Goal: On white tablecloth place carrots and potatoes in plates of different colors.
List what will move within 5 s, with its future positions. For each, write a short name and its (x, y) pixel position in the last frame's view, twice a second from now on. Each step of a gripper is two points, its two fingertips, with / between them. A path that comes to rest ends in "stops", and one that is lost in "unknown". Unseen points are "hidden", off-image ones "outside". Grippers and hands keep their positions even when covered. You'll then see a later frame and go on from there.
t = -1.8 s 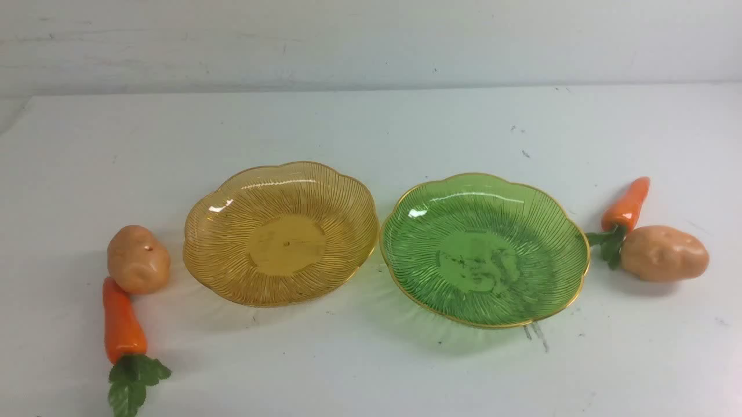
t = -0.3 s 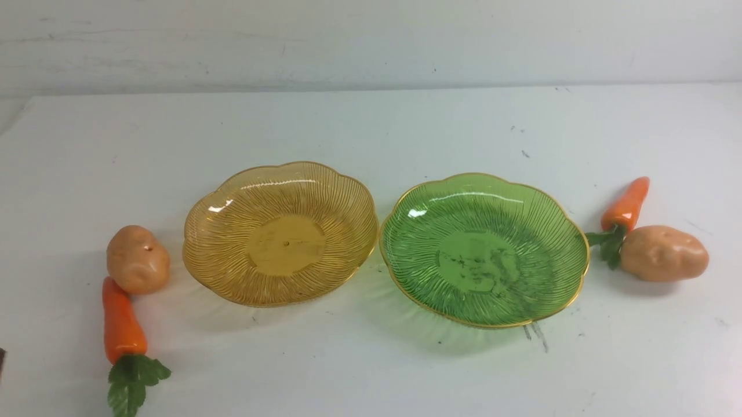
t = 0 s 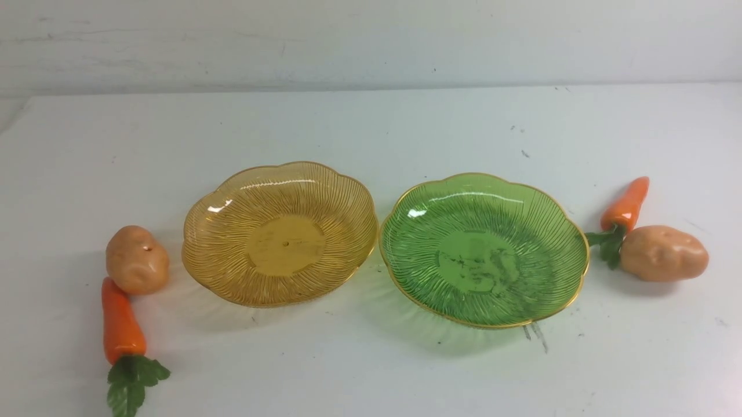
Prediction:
tan potato: (664, 254) (664, 254) (664, 254) (664, 254) (664, 255) (663, 259) (669, 266) stops
right gripper: outside outside outside (694, 210)/(702, 217) (649, 236)/(658, 240) (641, 247)/(650, 252) (675, 245)/(684, 251) (670, 256)/(706, 259) (656, 271)/(726, 270) (648, 270)/(716, 273) (646, 270)/(714, 273)

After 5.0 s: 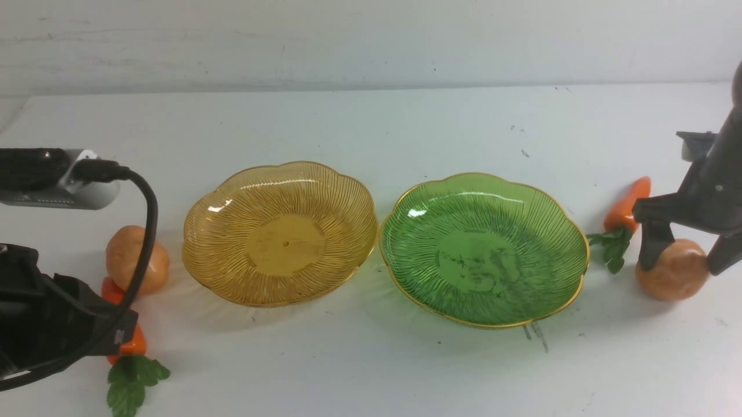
tan potato: (672, 270) (672, 266) (675, 266) (680, 248) (555, 234) (516, 240) (512, 241) (510, 239) (513, 239) (520, 240) (521, 240)
orange carrot with green leaves: (623, 220) (623, 220) (623, 220) (623, 220) (623, 220) (623, 220) (623, 220) (623, 220) (633, 192) (534, 170) (332, 210)
left gripper: (74, 330)/(102, 330) (74, 330)/(102, 330) (80, 334)/(108, 334) (82, 338)/(110, 338) (81, 338)/(109, 338) (81, 338)/(109, 338) (69, 345)/(97, 345) (53, 353)/(81, 353) (44, 358)/(72, 358) (44, 353)/(72, 353) (44, 346)/(72, 346)
right gripper: (646, 270)/(714, 273) (660, 252)/(730, 257) (656, 256)/(724, 262) (650, 244)/(717, 251) (531, 232)/(588, 236) (508, 211)/(568, 213) (539, 207)/(597, 214) (574, 209)/(630, 221) (606, 180)/(656, 191) (508, 154)/(553, 156) (340, 160)/(386, 159)

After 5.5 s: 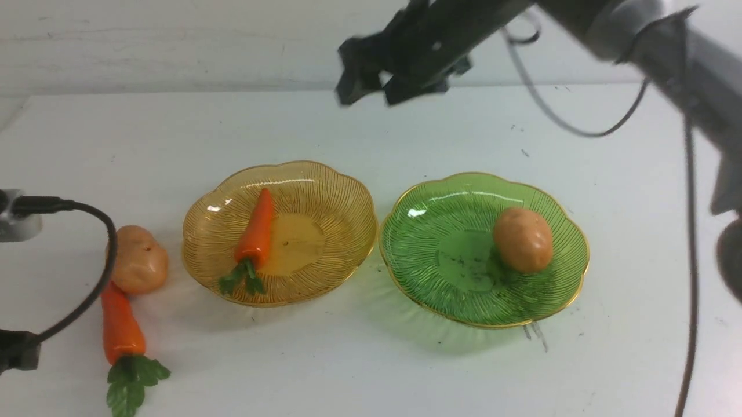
orange carrot with green leaves: (126, 347) (126, 347) (126, 347) (100, 355) (180, 270) (272, 198) (299, 254) stops
tan potato: (138, 259) (138, 259) (138, 259) (147, 256) (148, 254) (147, 254) (147, 254) (147, 254) (147, 254) (145, 254) (129, 243)
left gripper: outside (41, 335)/(70, 334) (67, 335)/(126, 324) (75, 343)/(123, 337) (161, 262)/(203, 259) (249, 181)/(294, 181) (250, 190)/(302, 195) (183, 193)/(226, 198) (117, 197)/(150, 200) (118, 230)/(162, 234) (103, 236)/(153, 242)
right gripper: (343, 103)/(391, 103) (607, 104)/(621, 115) outside outside outside outside outside outside outside outside outside

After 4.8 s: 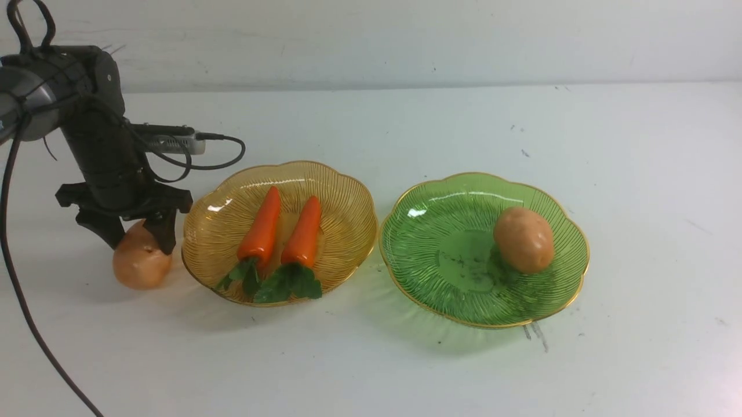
tan potato: (144, 254) (251, 236) (451, 227) (463, 248) (460, 265) (453, 268) stops
left gripper: (118, 248)/(168, 253) (224, 225)/(274, 234) (423, 211)/(473, 225) (419, 217)/(469, 237) (283, 112)/(325, 124) (52, 176)/(99, 189) outside outside outside outside outside

